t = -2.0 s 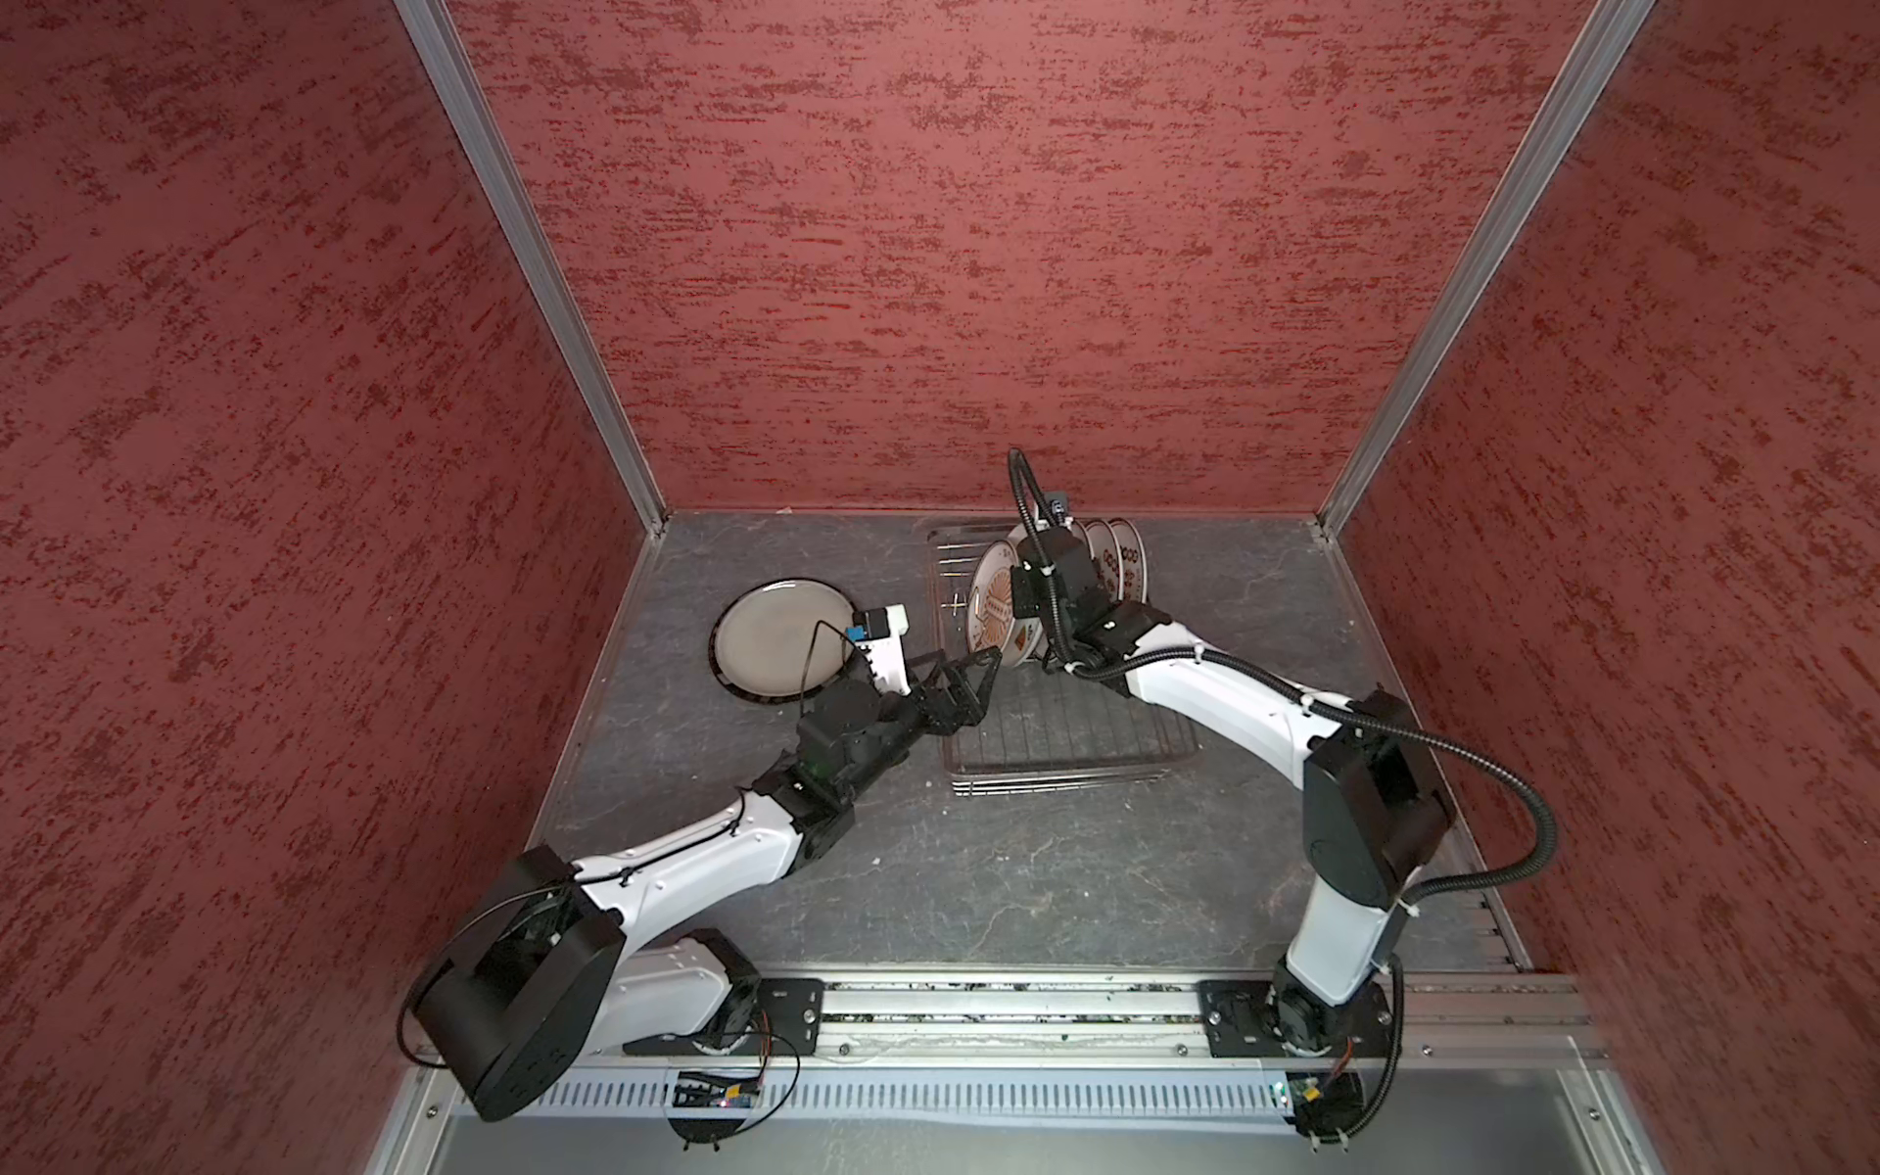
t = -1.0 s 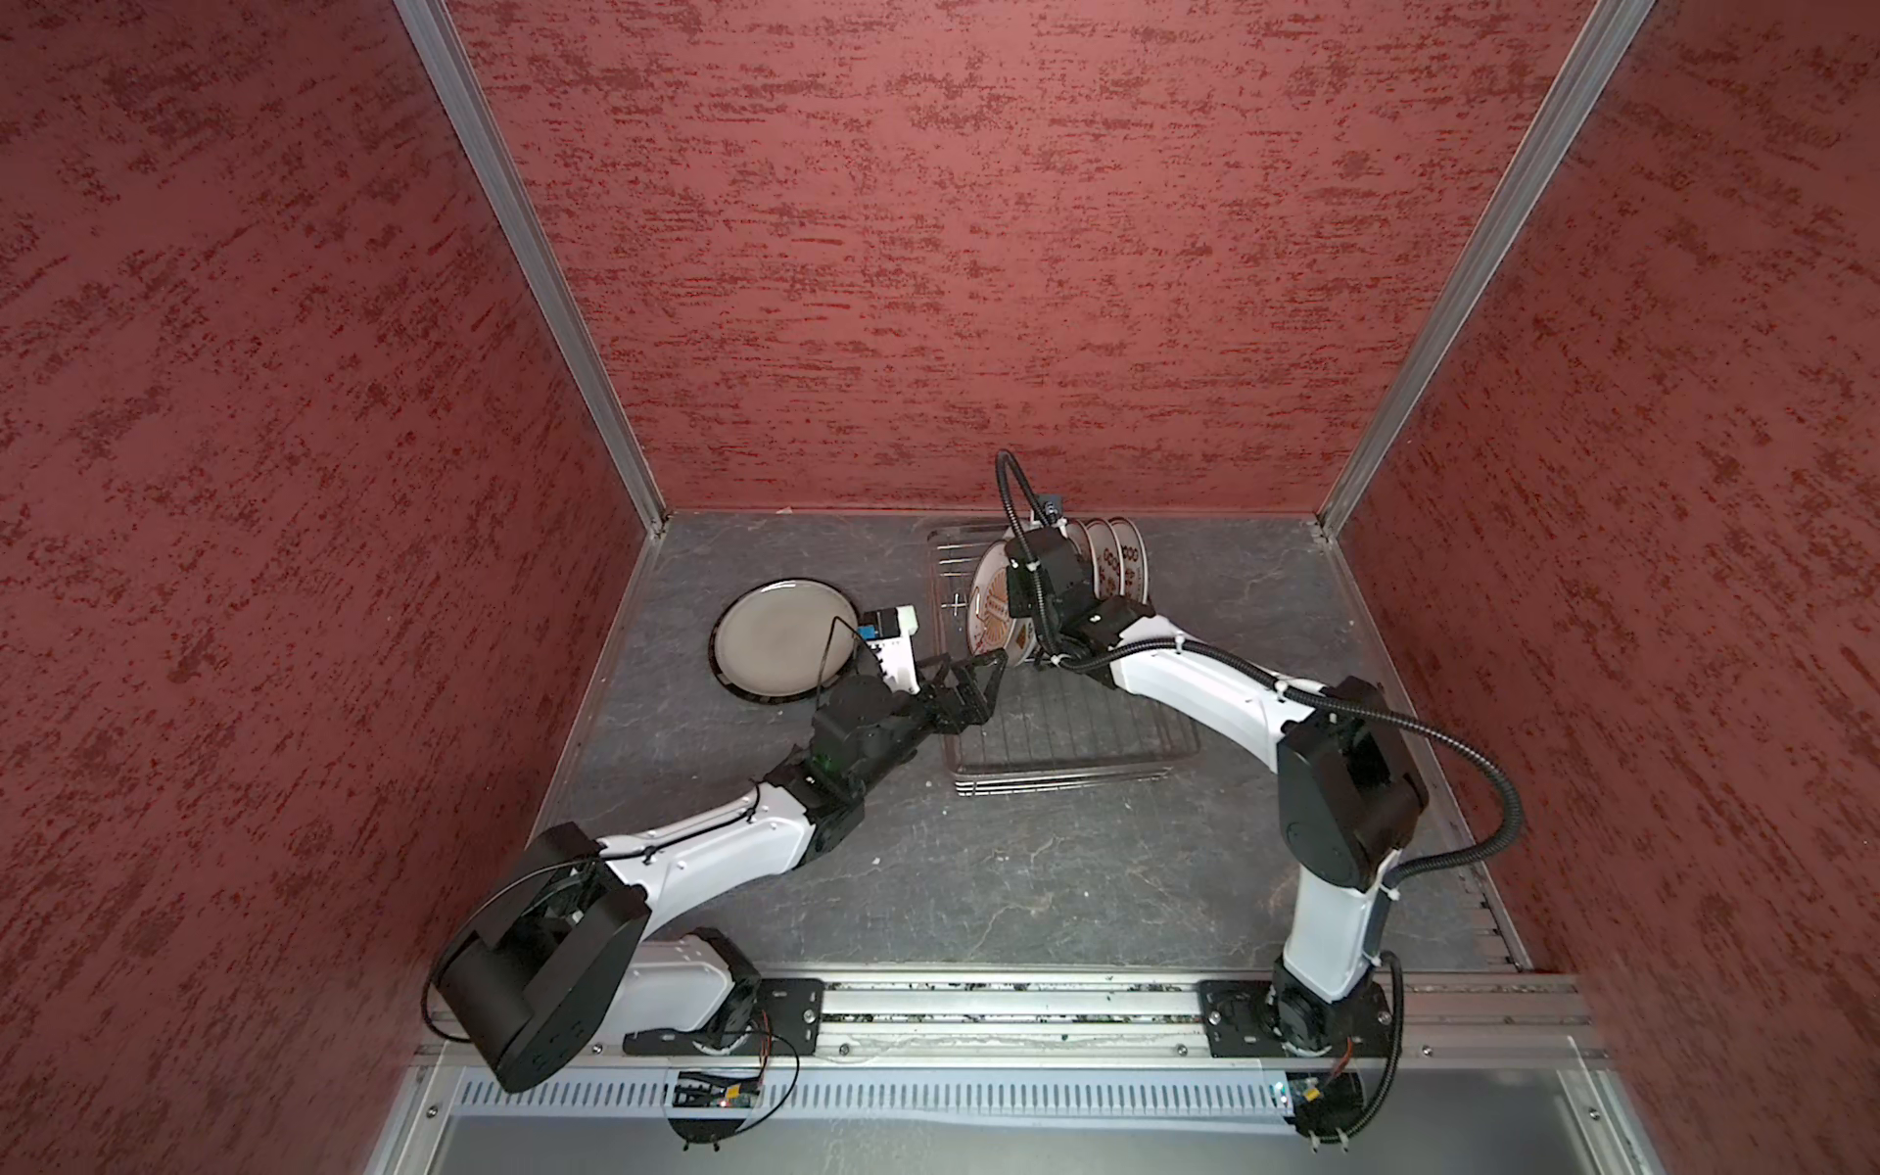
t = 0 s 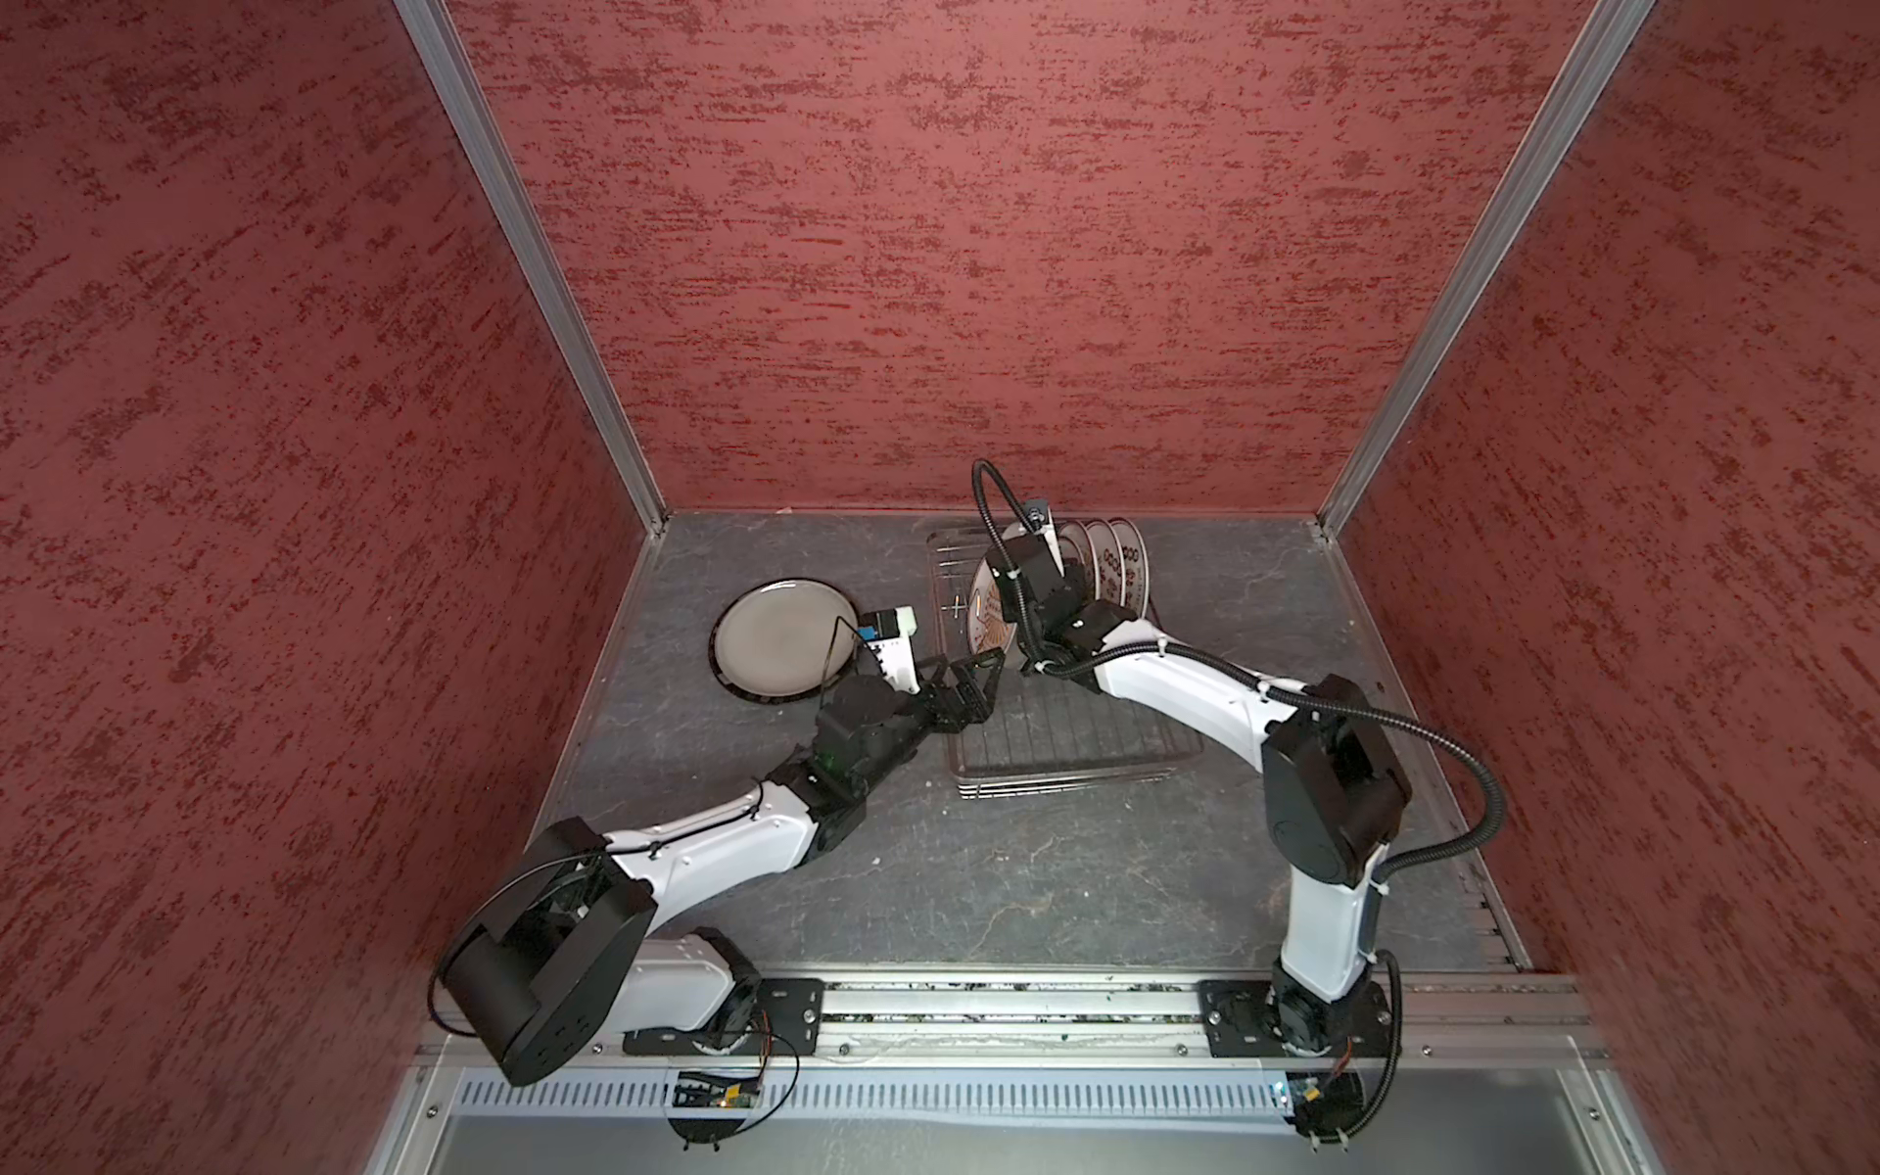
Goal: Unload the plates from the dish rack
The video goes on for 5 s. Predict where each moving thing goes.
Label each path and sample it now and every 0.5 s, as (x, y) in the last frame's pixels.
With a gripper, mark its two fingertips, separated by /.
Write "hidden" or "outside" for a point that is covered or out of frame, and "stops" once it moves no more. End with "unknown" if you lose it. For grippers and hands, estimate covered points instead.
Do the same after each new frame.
white plate with watermelon pattern: (1025, 596) (1025, 596) (1028, 587) (1051, 606) (1073, 625) (1080, 647) (1055, 669) (1042, 675) stops
robot's left gripper: (948, 658)/(1001, 654) (923, 656)/(973, 648) (927, 659)/(976, 652) (944, 649)/(987, 650) (954, 659)/(1000, 671) (926, 661)/(975, 676) (934, 673)/(984, 685) (948, 672)/(989, 682) (951, 679)/(977, 684) (982, 690)/(988, 692) (984, 687)/(987, 689)
robot's right gripper: (1039, 563)/(1046, 562) (1035, 562)/(1041, 561) (1051, 547)/(1057, 546) (1093, 563)/(1100, 562) (1123, 591)/(1131, 590) (1135, 618)/(1142, 617) (1123, 642)/(1127, 641) (1113, 637)/(1116, 637) (1108, 656)/(1110, 655) stops

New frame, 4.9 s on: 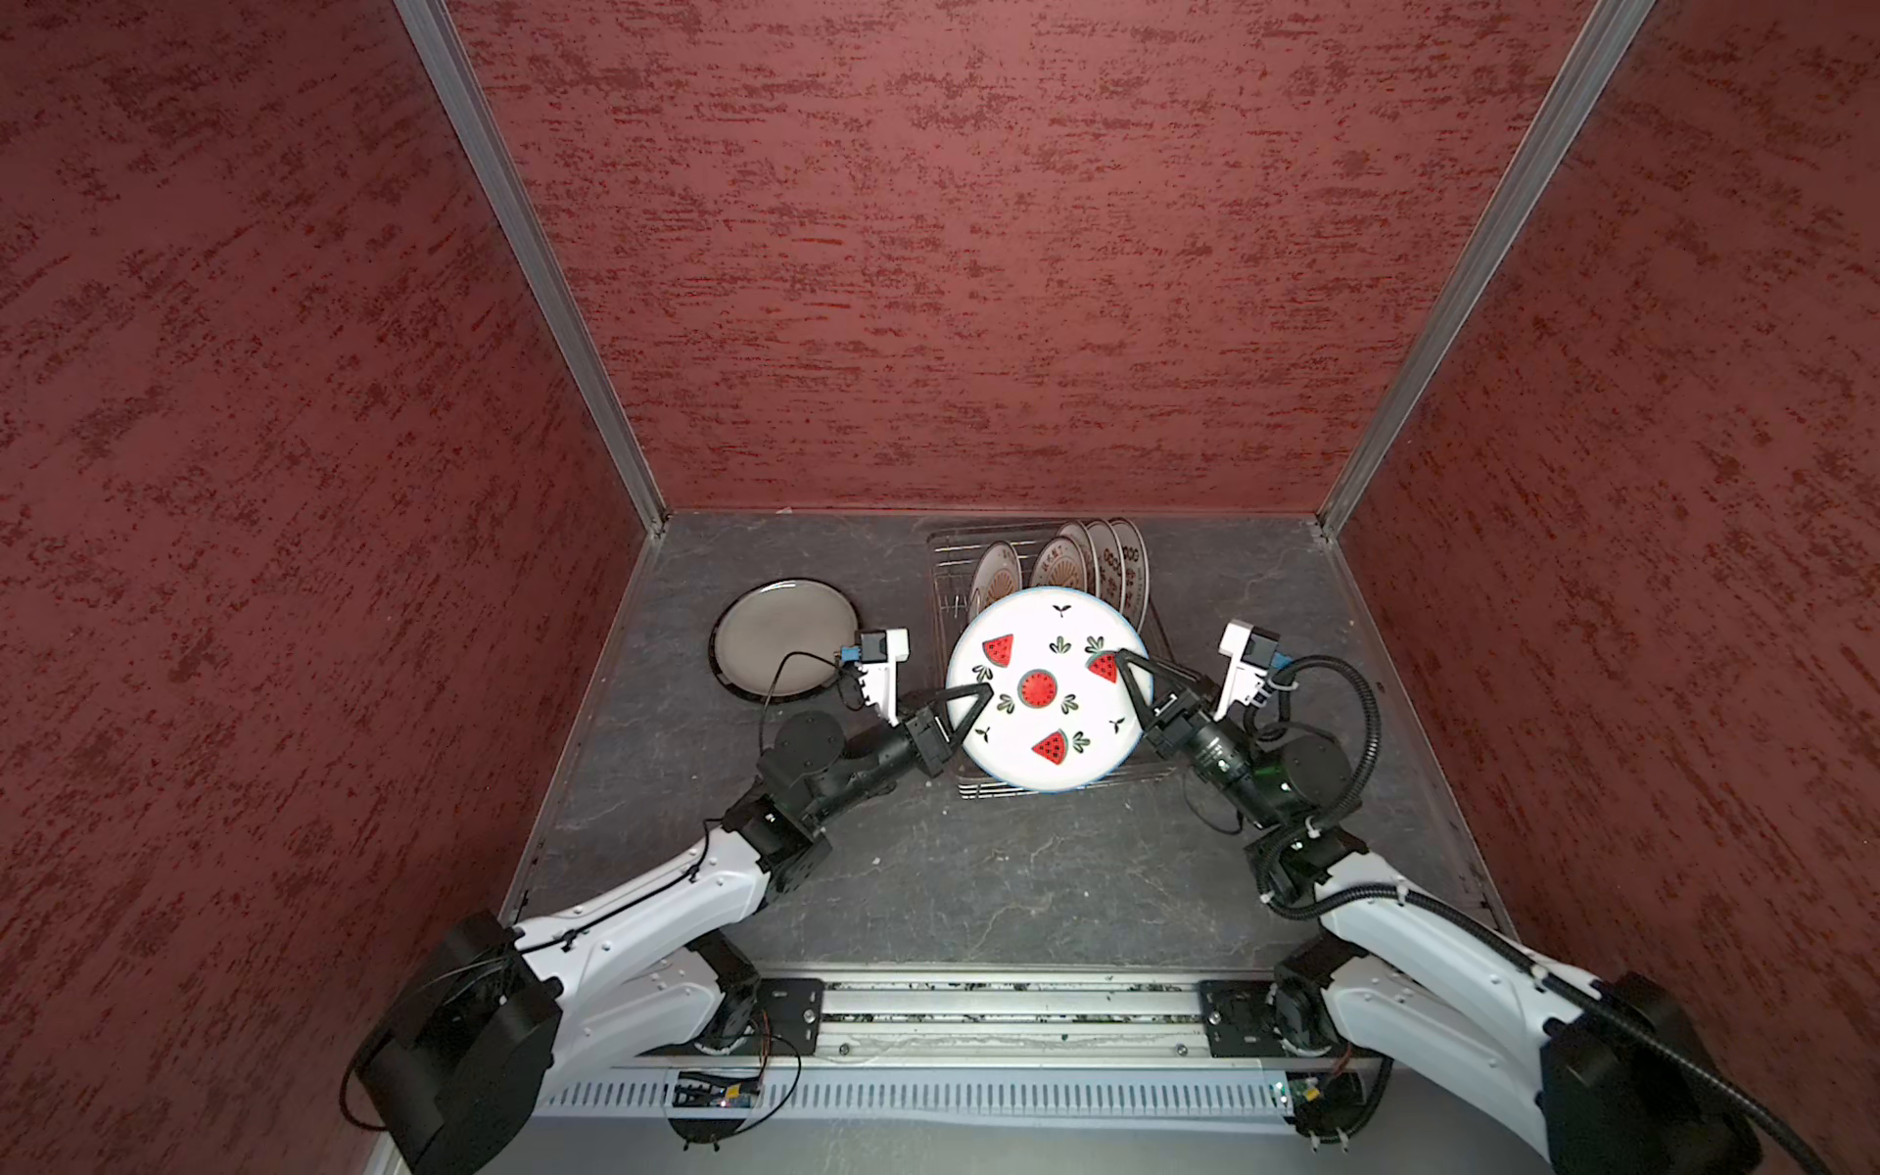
white plate with watermelon pattern: (1049, 687) (1026, 685) (982, 671) (906, 646) (842, 633) (801, 642) (786, 656) stops
robot's left gripper: (985, 687)/(989, 688) (960, 696)/(965, 696) (924, 682)/(929, 681) (852, 669)/(855, 666) (799, 666)/(802, 661) (766, 679)/(768, 674) (754, 696)/(756, 690) (750, 683)/(752, 676) (748, 676)/(750, 669) (745, 667)/(749, 654) (744, 681)/(755, 649)
robot's right gripper: (1117, 654)/(1121, 650) (1102, 668)/(1125, 642) (1096, 667)/(1123, 642) (1043, 664)/(1073, 639) (978, 664)/(1021, 637) (912, 672)/(961, 639) (875, 668)/(925, 638) (863, 673)/(914, 644) stops

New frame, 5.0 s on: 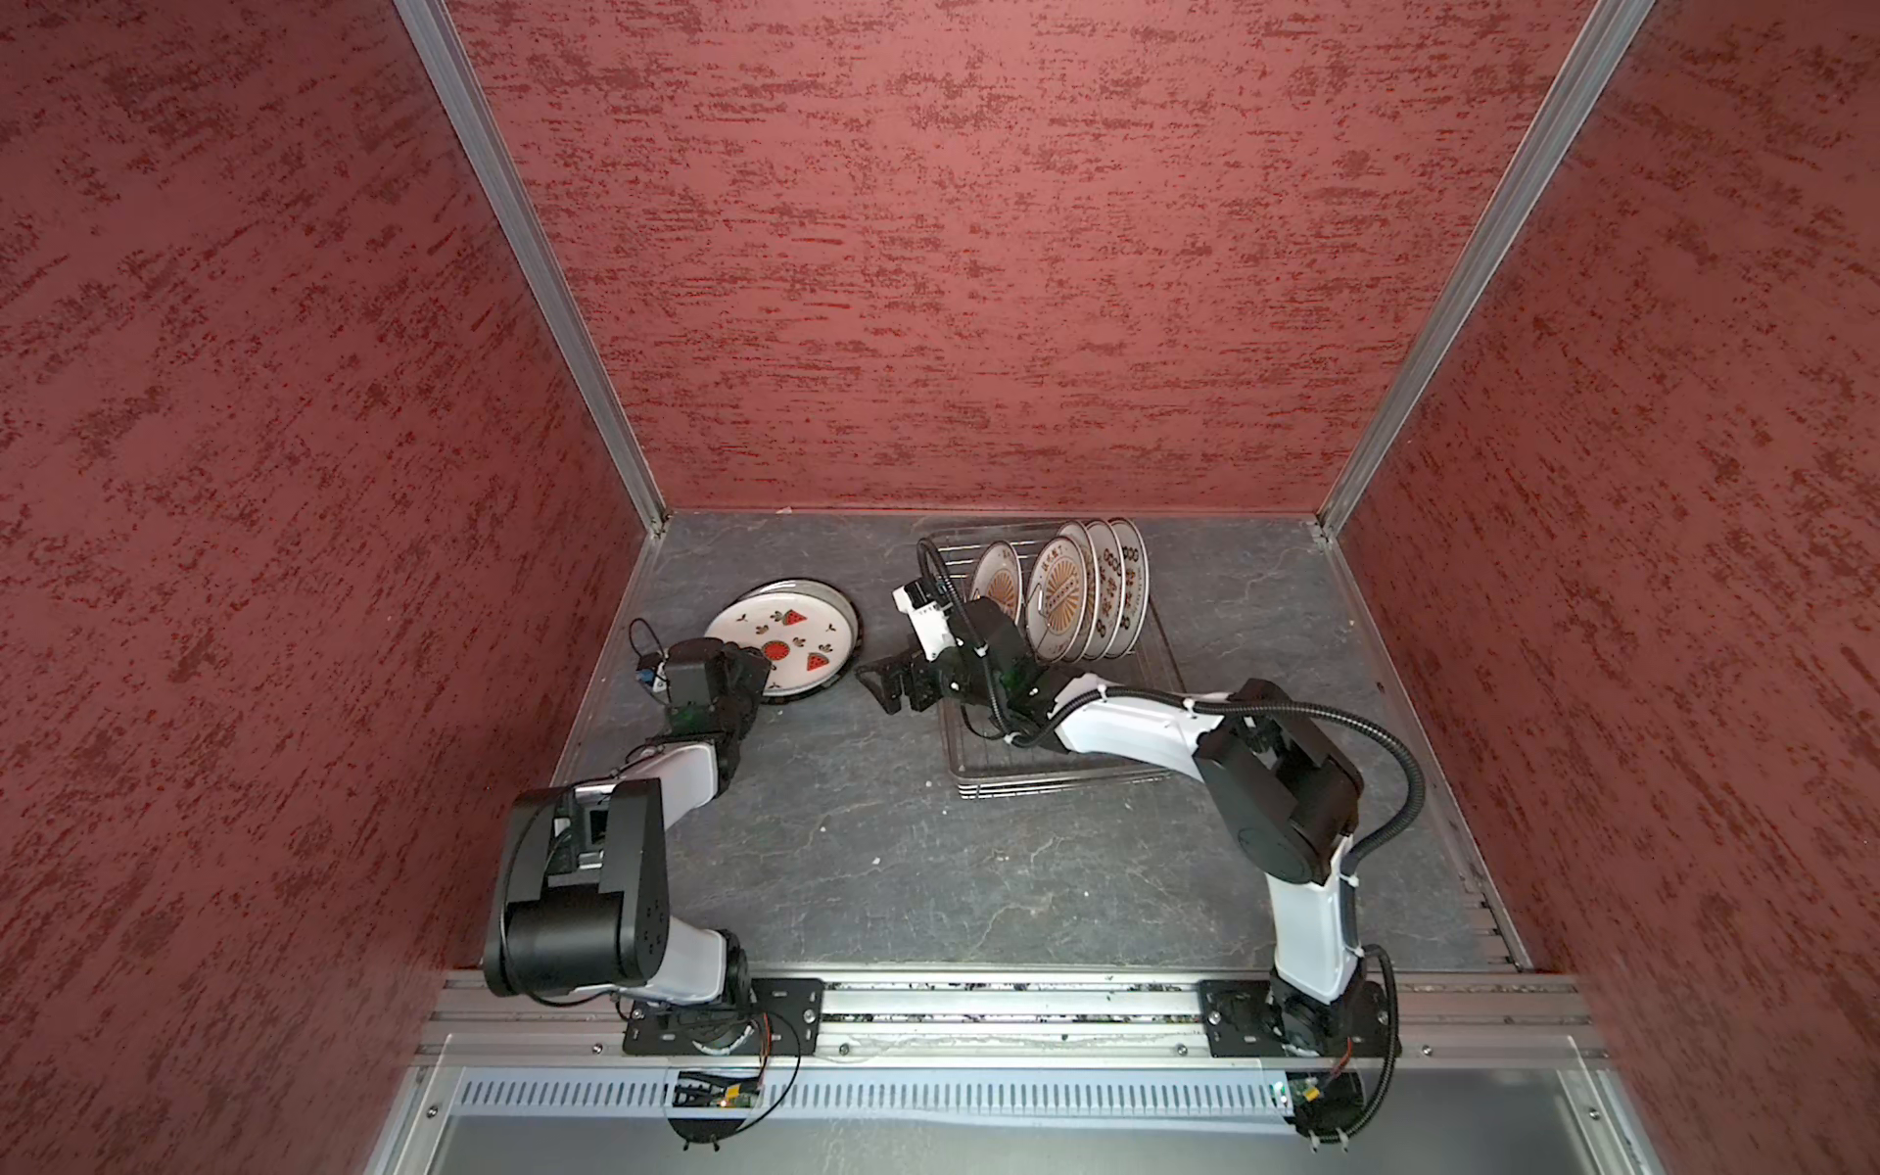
robot's left gripper: (744, 681)/(755, 649) (737, 689)/(751, 648) (733, 684)/(750, 642) (725, 677)/(744, 632) (726, 678)/(746, 632) (707, 672)/(736, 611) (779, 652)/(822, 611) (900, 672)/(949, 674) (956, 686)/(1003, 699) (976, 684)/(1024, 696) (979, 685)/(1028, 699)
robot's right gripper: (857, 671)/(907, 641) (856, 671)/(906, 641) (855, 670)/(905, 640) (855, 670)/(905, 640) (855, 670)/(905, 640) (853, 672)/(904, 637) (942, 643)/(1007, 610) (1069, 589)/(1142, 580) (1117, 550)/(1143, 552) (1109, 568)/(1127, 568) (1136, 563)/(1154, 564)

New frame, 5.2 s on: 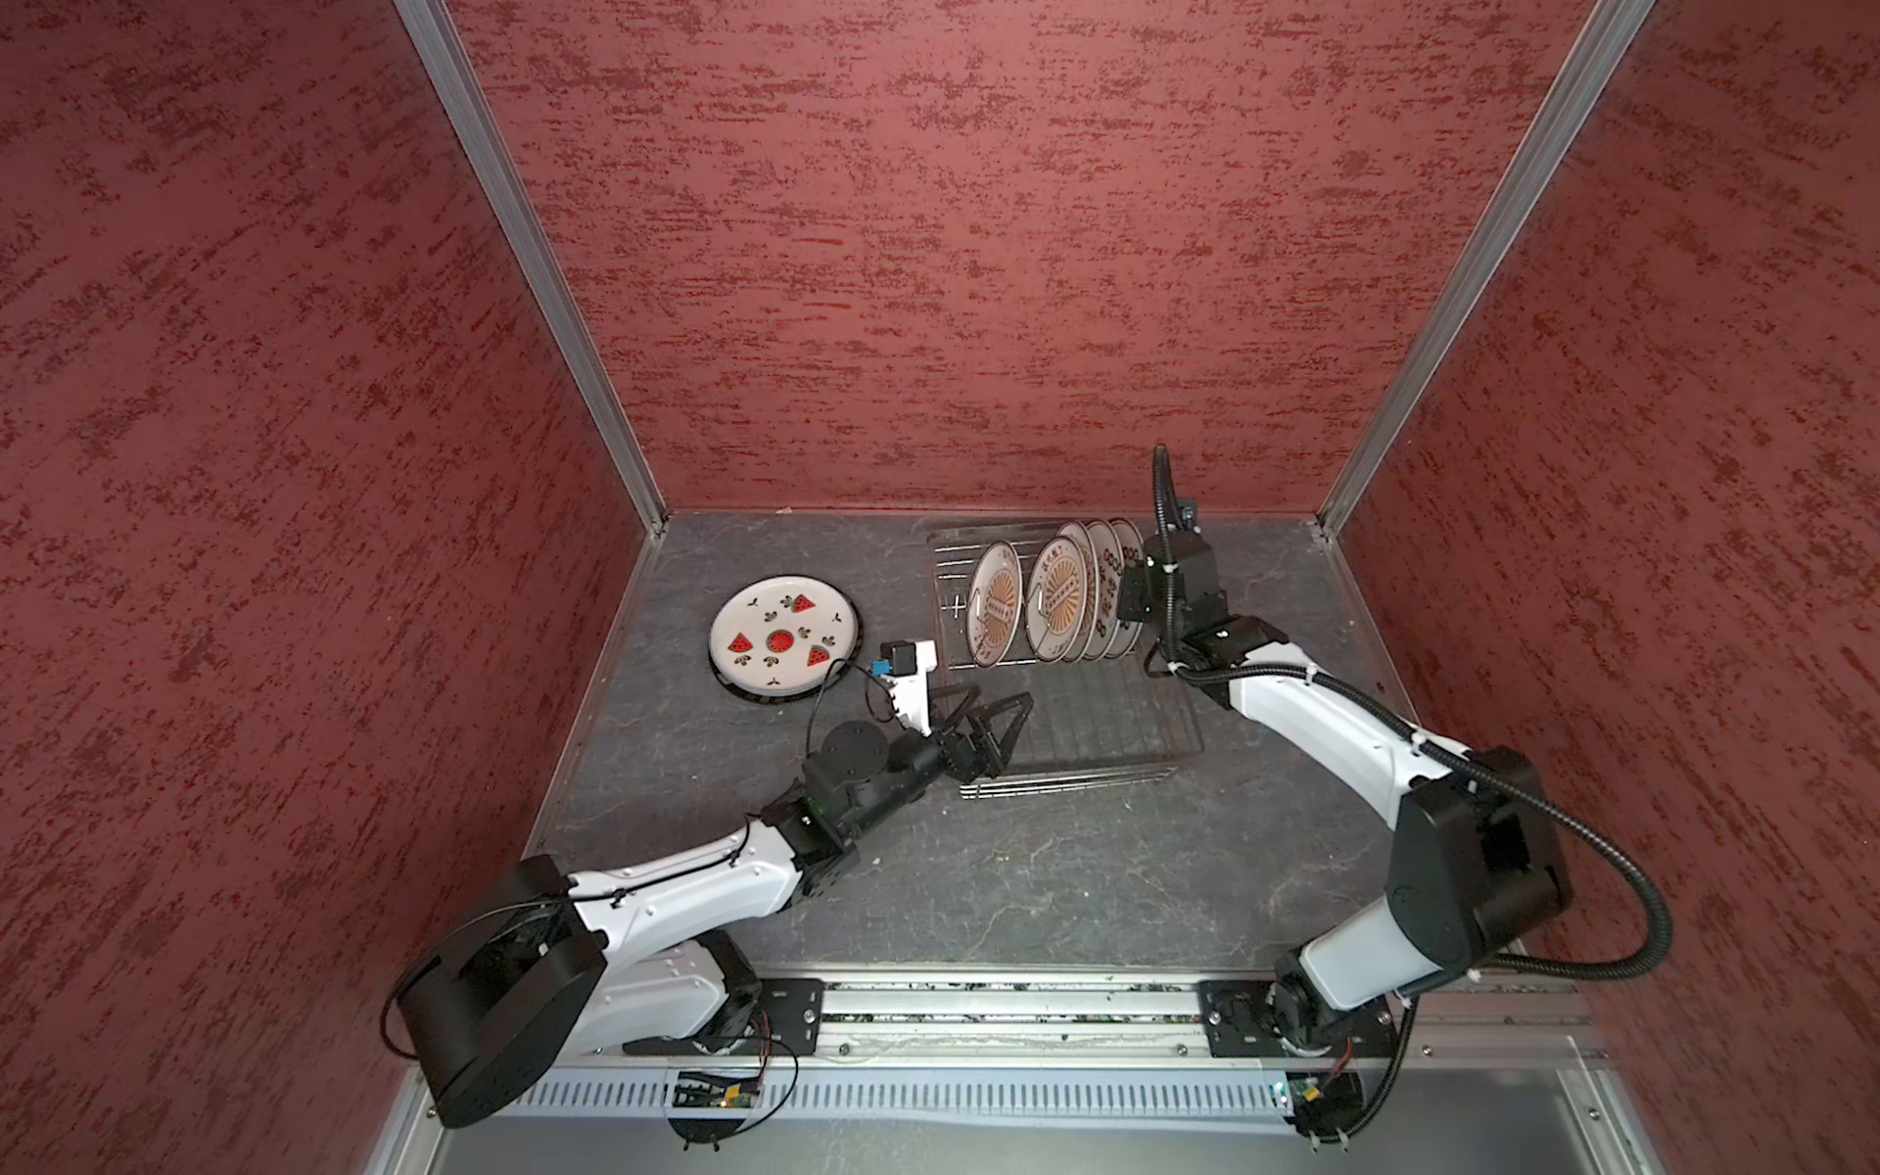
white plate with red characters: (1122, 587) (1122, 587) (1124, 586) (1136, 575) (1166, 552) (1195, 573) (1118, 615) (1041, 658) (1023, 669) (1017, 667) (988, 648)
robot's left gripper: (981, 686)/(1030, 699) (982, 685)/(1031, 698) (982, 685)/(1032, 697) (979, 683)/(1029, 694) (973, 676)/(1024, 687) (948, 672)/(997, 687) (944, 680)/(985, 706) (960, 699)/(983, 715) (970, 702)/(972, 704) (967, 701)/(970, 702) (948, 688)/(950, 689)
robot's right gripper: (1143, 567)/(1159, 568) (1143, 577)/(1151, 578) (1149, 579)/(1154, 579) (1164, 563)/(1168, 563) (1201, 565)/(1205, 565) (1258, 595)/(1263, 596) (1160, 632)/(1163, 631) (1105, 660)/(1106, 659) (1096, 667)/(1097, 665) (1068, 679)/(1091, 658) (1048, 677)/(1084, 645)

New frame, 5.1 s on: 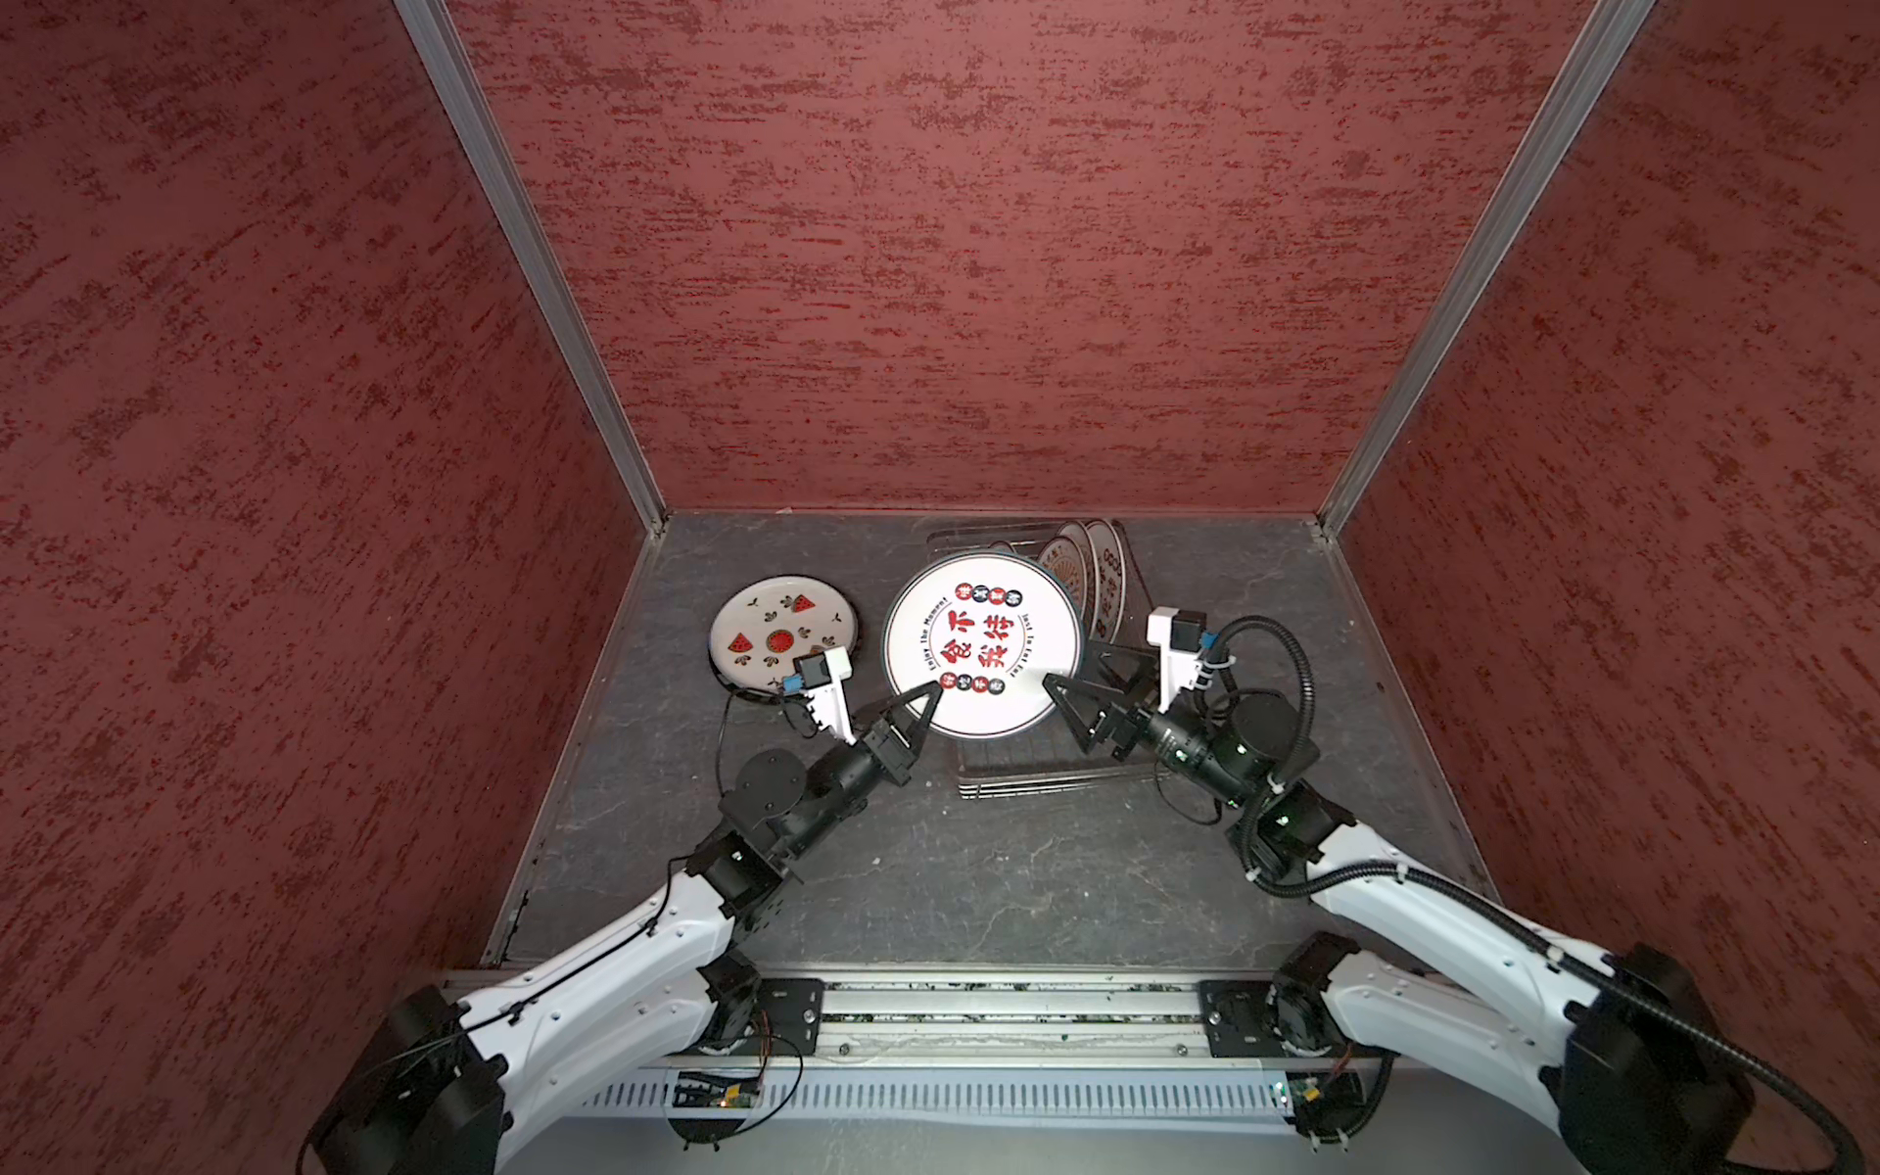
white plate with red characters: (981, 643) (909, 648) (849, 662) (840, 709) (840, 736) (838, 745) stops
robot's left gripper: (936, 685)/(938, 686) (861, 682)/(864, 681) (823, 718)/(825, 716) (819, 765)/(821, 761) (820, 786)/(822, 782) (820, 791)/(822, 786) (828, 796)/(830, 789) (824, 810)/(835, 774) (814, 819)/(828, 769) (788, 835)/(807, 774) (753, 826)/(776, 756)
robot's right gripper: (1046, 678)/(1082, 646) (994, 686)/(1036, 652) (934, 693)/(982, 654) (906, 701)/(955, 662) (886, 711)/(935, 670) (870, 733)/(919, 686) (870, 738)/(920, 690) (872, 742)/(922, 693) (870, 742)/(921, 693) (871, 738)/(923, 689) (914, 714)/(969, 667)

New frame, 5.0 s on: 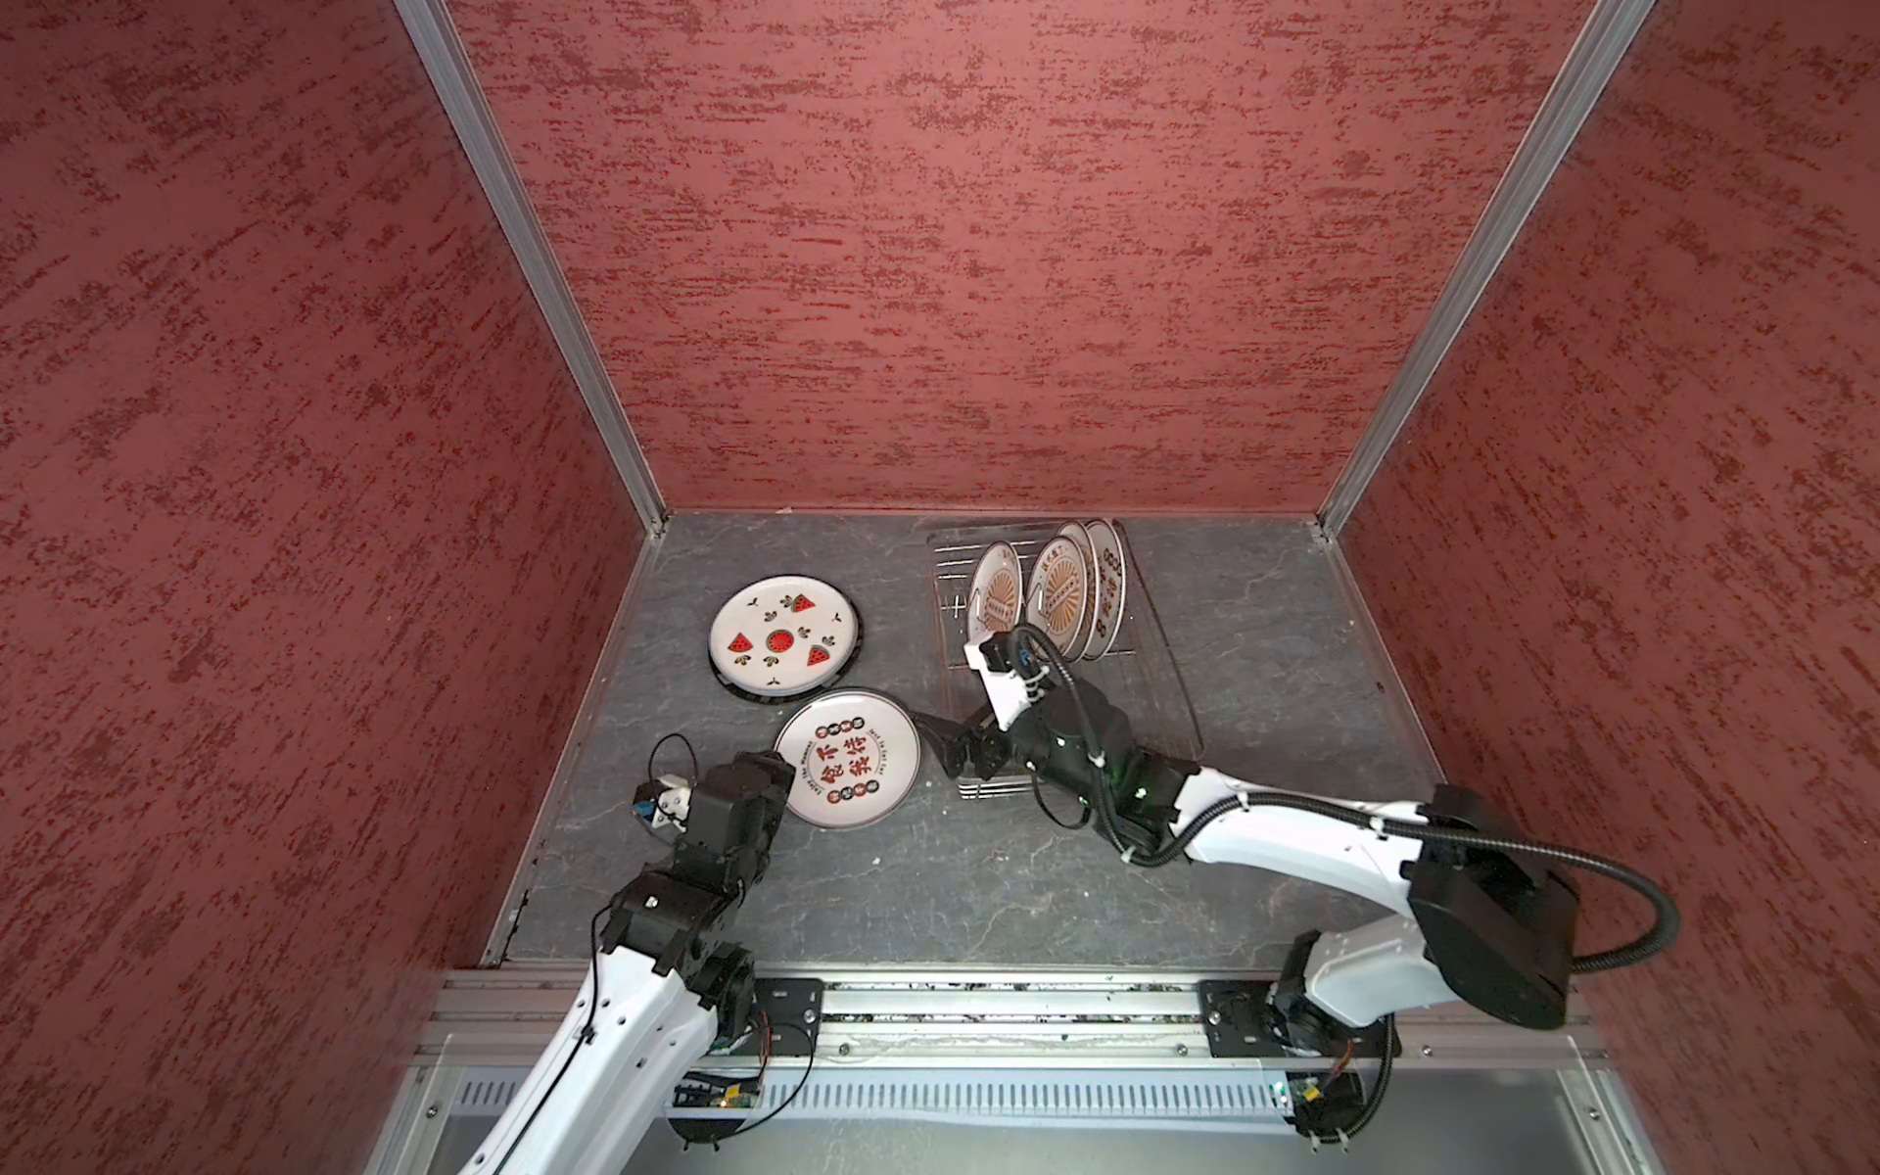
white plate with red characters: (1101, 590) (1101, 590) (1101, 590) (1101, 590) (1101, 590) (1101, 590) (1101, 590) (1104, 586) (1116, 564) (1131, 570) (1146, 576)
robot's left gripper: (753, 826)/(776, 756) (779, 778)/(815, 725) (912, 700)/(966, 705) (962, 681)/(1016, 695) (969, 682)/(1023, 693) (980, 681)/(1034, 689) (980, 677)/(1033, 686) (980, 678)/(1033, 685) (978, 673)/(1026, 676) (973, 676)/(1018, 683) (970, 682)/(1011, 698)
robot's right gripper: (913, 714)/(969, 667) (1029, 650)/(1091, 623) (1124, 587)/(1170, 587) (1112, 569)/(1134, 570) (1112, 567)/(1126, 567) (1120, 570)/(1129, 570) (1124, 571)/(1129, 571) (1132, 567)/(1136, 567) (1156, 546)/(1160, 546) (1199, 553)/(1204, 554) (1221, 573)/(1225, 574)

